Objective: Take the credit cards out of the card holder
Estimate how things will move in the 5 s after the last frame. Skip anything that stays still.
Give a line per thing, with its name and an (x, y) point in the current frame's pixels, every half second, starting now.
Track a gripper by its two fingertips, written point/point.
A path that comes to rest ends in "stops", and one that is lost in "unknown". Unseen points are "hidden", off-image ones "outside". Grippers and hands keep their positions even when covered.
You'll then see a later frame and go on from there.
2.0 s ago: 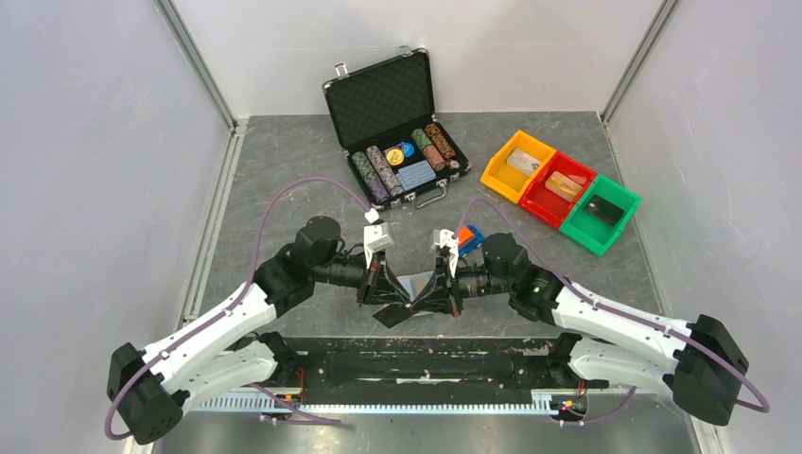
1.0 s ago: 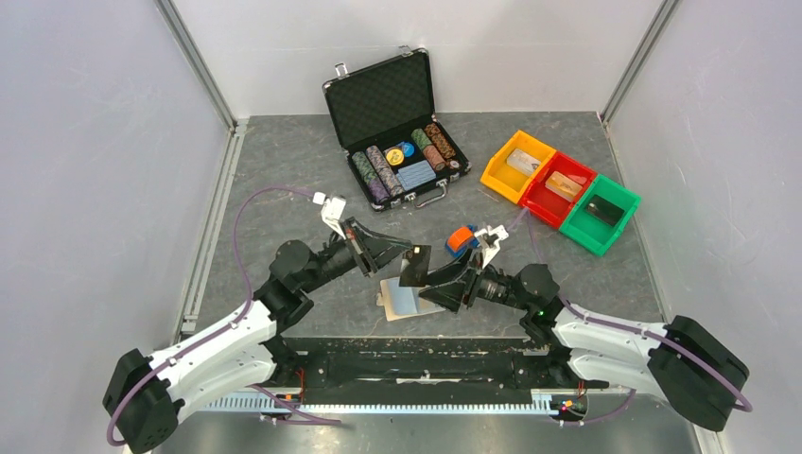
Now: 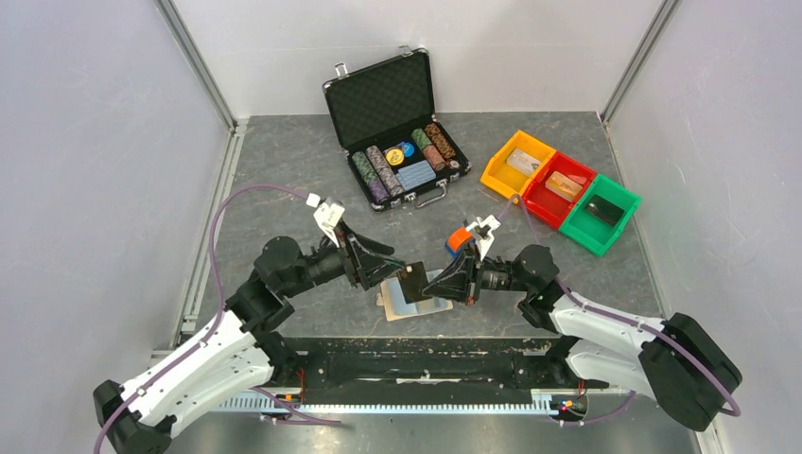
black credit card: (414, 282) (418, 298) (421, 300) (424, 282) (428, 264) (428, 257) (428, 255) (442, 238) (480, 211) (544, 193) (592, 193)
robot's left gripper: (394, 249)/(405, 261) (407, 285)/(414, 296) (414, 292)/(414, 292) (415, 266)/(415, 266) (414, 254)/(414, 254) (415, 250)/(415, 250) (413, 250)/(413, 250) (404, 252)/(412, 252) (369, 242)/(396, 245) (351, 250)/(382, 263) (355, 256)/(384, 272)
robot's right gripper: (422, 290)/(422, 290) (429, 314)/(429, 314) (431, 309)/(430, 299) (443, 277)/(444, 271) (447, 267)/(447, 265) (446, 264)/(446, 264) (444, 261)/(444, 261) (450, 253)/(450, 253) (497, 211)/(497, 211) (566, 196)/(566, 196) (610, 200)/(610, 200)

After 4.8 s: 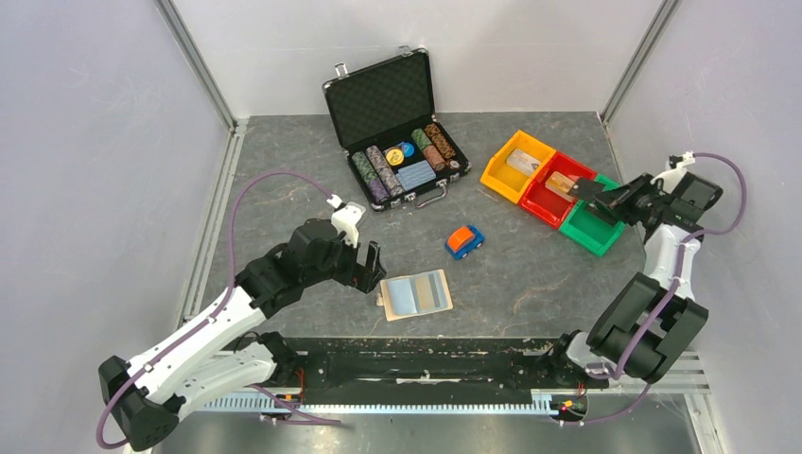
black credit card: (586, 191) (601, 196) (607, 198) (606, 197) (605, 197) (603, 200) (603, 201) (603, 204) (604, 208) (604, 209) hidden
robot's right gripper: (598, 196)/(598, 196) (618, 201)/(618, 201) (619, 200)/(619, 200) (617, 197)/(617, 197) (615, 197)/(615, 197) (616, 200)/(617, 201) (619, 201)/(622, 203) (608, 188)/(611, 190) (609, 208)/(612, 209) (605, 204)/(608, 205) (558, 183)/(564, 185)

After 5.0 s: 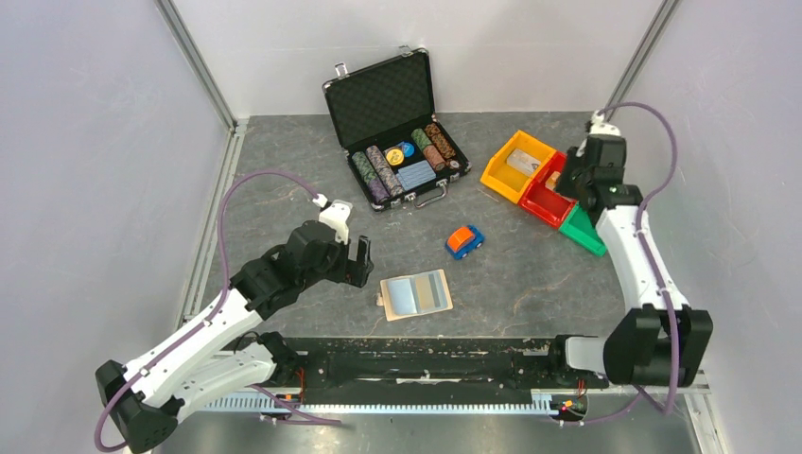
robot's left gripper: (339, 254)/(371, 265) (383, 278)/(403, 282) (398, 295)/(409, 296) (400, 300)/(407, 300) (400, 300)/(406, 301) (400, 301)/(406, 301) (400, 302)/(407, 302) (401, 302)/(407, 303) (401, 302)/(407, 303) (396, 299)/(406, 300) (395, 281)/(406, 282)
robot's right gripper: (559, 182)/(566, 184) (464, 262)/(473, 260) (446, 287)/(456, 285) (438, 293)/(447, 290) (436, 296)/(444, 294) (434, 288)/(443, 286) (434, 294)/(443, 292) (430, 294)/(438, 292) (424, 294)/(431, 292) (424, 293)/(431, 292) (430, 294)/(437, 293)

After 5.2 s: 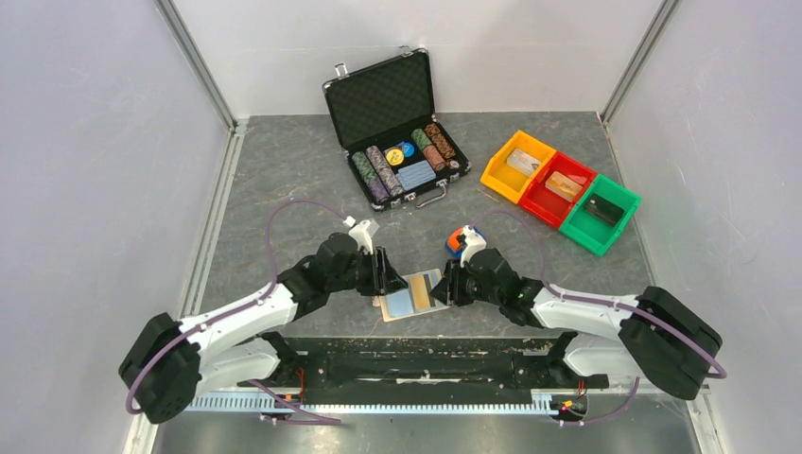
robot's left gripper: (396, 283)/(407, 284) (402, 287)/(412, 287) (403, 292)/(412, 292) (405, 292)/(414, 292) (405, 293)/(413, 292) (405, 292)/(414, 292) (409, 294)/(415, 294) (413, 295)/(413, 295) (406, 295)/(406, 295) stops

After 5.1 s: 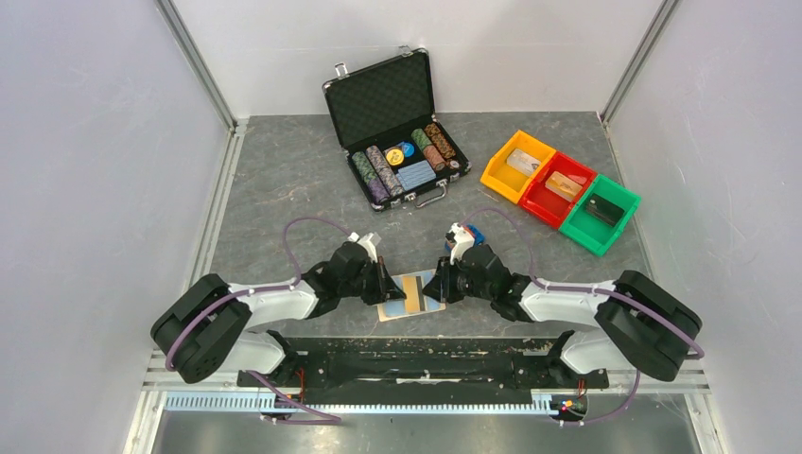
gold credit card: (414, 293) (410, 292) (407, 290) (407, 288) (411, 288) (410, 287) (409, 287) (407, 284) (399, 266) (390, 252) (391, 261)
robot's left gripper: (405, 295)/(405, 295) (403, 292)/(403, 292) (397, 290)/(397, 290) (394, 285)/(394, 285) (394, 284)/(399, 283) (394, 286)/(403, 285) (401, 287)/(408, 285) (400, 285)/(400, 285) (392, 276)/(392, 276) (383, 254)/(383, 254) (387, 261)/(387, 261)
robot's right gripper: (423, 290)/(426, 289) (424, 293)/(427, 292) (426, 292)/(428, 292) (427, 292)/(430, 291) (422, 288)/(425, 287) (420, 289)/(423, 288) (419, 288)/(422, 287) (420, 288)/(423, 287) (420, 280)/(428, 275) (433, 282)/(441, 266) (419, 284)/(424, 268)

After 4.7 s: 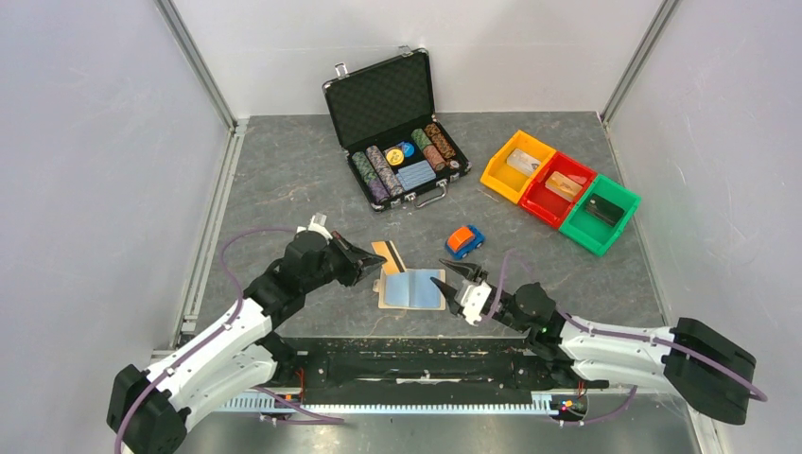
gold credit card: (388, 258) (393, 263) (398, 263) (403, 259) (409, 264) (405, 281) (402, 297) (404, 294) (410, 260) (413, 222) (417, 218)
robot's left gripper: (384, 259)/(384, 259) (388, 264)/(388, 264) (389, 267)/(389, 267) (380, 270)/(387, 253) (381, 262)/(392, 261) (397, 257)/(404, 271) (406, 278)/(408, 294) (406, 291)/(406, 291) (404, 238)/(404, 238) (398, 210)/(398, 210) (399, 208)/(399, 208)
robot's right gripper: (430, 277)/(437, 261) (413, 282)/(417, 267) (403, 275)/(403, 275) (416, 265)/(416, 265) (430, 268)/(430, 268) (419, 283)/(419, 283) (416, 298)/(416, 298) (413, 294)/(413, 291) (430, 264)/(438, 255) (441, 242)/(446, 239) (439, 231)/(442, 228)

